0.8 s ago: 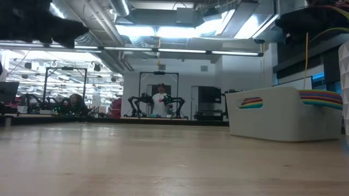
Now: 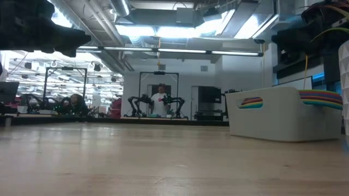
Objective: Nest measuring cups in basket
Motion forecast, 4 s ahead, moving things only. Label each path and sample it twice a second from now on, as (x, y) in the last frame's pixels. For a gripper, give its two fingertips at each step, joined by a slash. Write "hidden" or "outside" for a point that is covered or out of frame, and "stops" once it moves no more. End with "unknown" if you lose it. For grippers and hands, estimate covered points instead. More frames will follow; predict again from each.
robot's right gripper: (277, 34)/(272, 38) (289, 25)/(282, 29) (283, 33)/(277, 37) (274, 43)/(270, 46) (272, 50)/(269, 53) (280, 47)/(275, 51) stops

